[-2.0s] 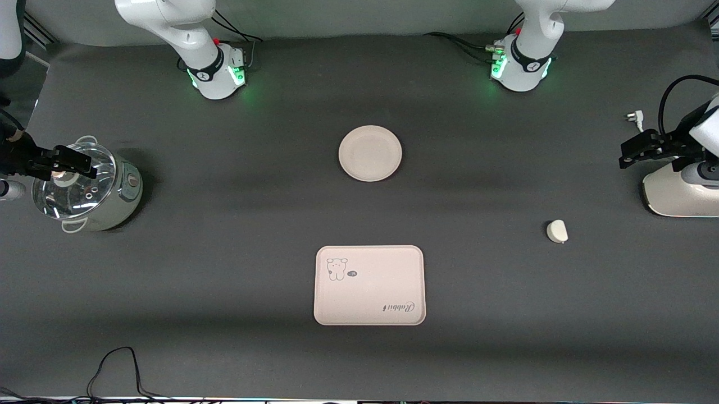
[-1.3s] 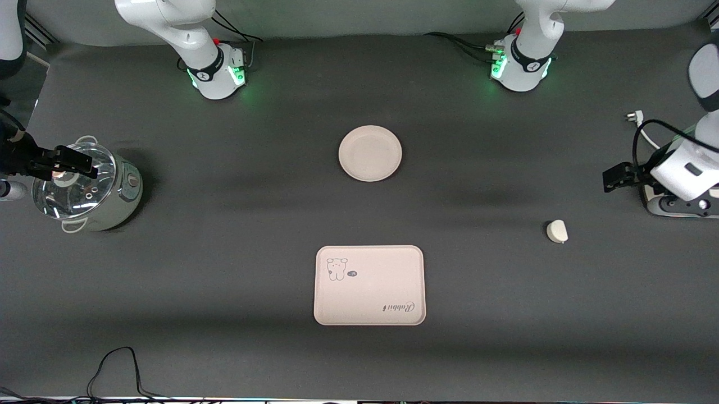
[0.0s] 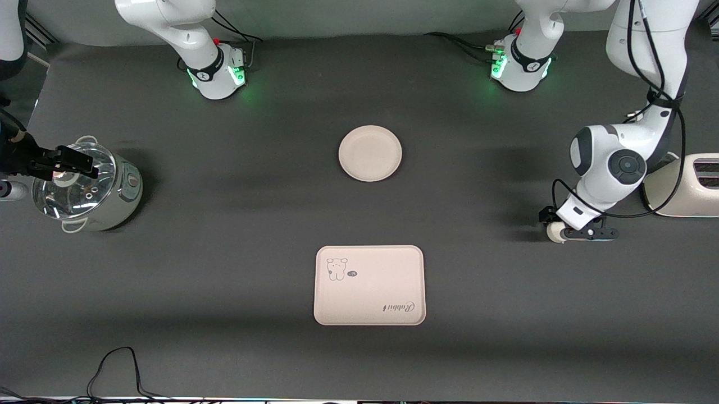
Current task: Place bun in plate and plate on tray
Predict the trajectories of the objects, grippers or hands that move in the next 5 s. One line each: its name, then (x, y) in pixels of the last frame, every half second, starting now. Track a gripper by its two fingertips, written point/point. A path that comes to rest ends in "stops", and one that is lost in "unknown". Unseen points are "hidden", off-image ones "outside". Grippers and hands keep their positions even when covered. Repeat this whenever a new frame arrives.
small white bun: (557, 231) (558, 232) (555, 230) (516, 206) (445, 174) (393, 160) (380, 158) stops
robot's left gripper: (546, 224)/(577, 224) (549, 226)/(567, 225) (553, 226)/(561, 226) (523, 195)/(532, 196) (427, 159)/(437, 159) (383, 150)/(394, 149) (371, 152)/(384, 150) (362, 148)/(389, 144) (367, 167)/(398, 164) (403, 197)/(440, 195) (518, 201)/(564, 200)
robot's right gripper: (53, 176)/(95, 174) (53, 176)/(95, 174) (53, 176)/(95, 174) (53, 176)/(95, 174) (53, 176)/(95, 174) (53, 176)/(95, 174) (55, 176)/(97, 174) (56, 176)/(98, 174) (66, 176)/(107, 174) (149, 159)/(191, 158) (237, 139)/(278, 138)

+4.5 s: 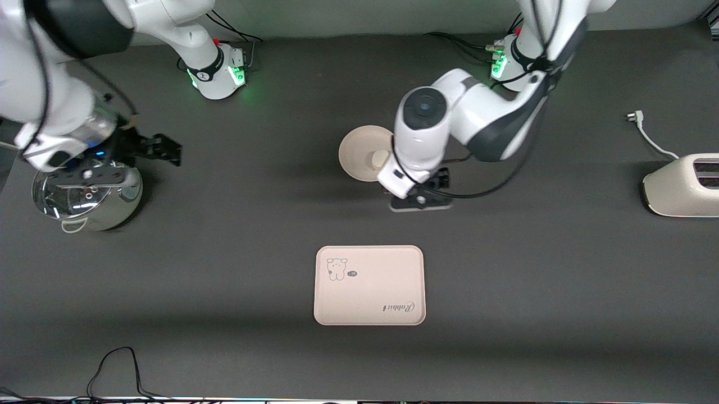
small white bun: (380, 158) (380, 158) (380, 158) (380, 158) (380, 158) (380, 158) (380, 158) (379, 156) (379, 153) (380, 159) (384, 179)
round cream plate: (370, 153) (370, 153) (370, 153) (370, 153) (370, 153) (370, 153) (370, 153) (369, 150) (369, 148) (370, 153) (372, 173)
robot's left gripper: (399, 196)/(436, 194) (511, 202)/(556, 201) (602, 183)/(652, 183) (612, 175)/(659, 177) (610, 175)/(656, 176) (609, 176)/(656, 177) (609, 178)/(649, 179) (607, 177)/(653, 178) (607, 177)/(654, 179) (608, 177)/(655, 179) (617, 182)/(665, 183)
robot's right gripper: (145, 161)/(186, 159) (230, 140)/(270, 140) (309, 128)/(348, 126) (321, 147)/(354, 144) (324, 151)/(352, 147) (327, 156)/(353, 153) (332, 156)/(349, 154) (340, 155)/(342, 154) (339, 153)/(340, 153) (336, 140)/(337, 140) (337, 143)/(338, 143)

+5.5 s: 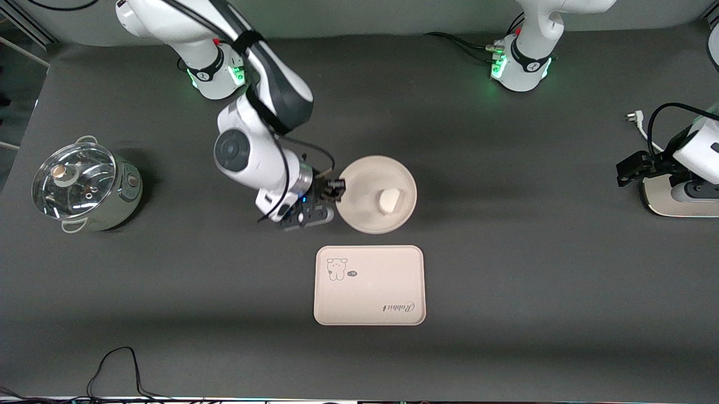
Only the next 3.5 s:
small white bun: (389, 201) (391, 249) (390, 267) (387, 278) (384, 288) stops
round cream plate: (375, 194) (378, 241) (377, 259) (376, 268) (374, 277) stops
robot's left gripper: (621, 183)/(670, 183) (624, 183)/(673, 183) (626, 183)/(676, 183) (627, 183)/(677, 183) (628, 183)/(679, 184) (628, 183)/(679, 183) (633, 178)/(685, 178) (636, 176)/(688, 176)
robot's right gripper: (337, 199)/(339, 198) (338, 251)/(340, 251) (337, 275)/(338, 275) (336, 277)/(341, 277) (328, 278)/(348, 278) (299, 257)/(332, 254) (173, 178)/(212, 174) (76, 178)/(118, 171)

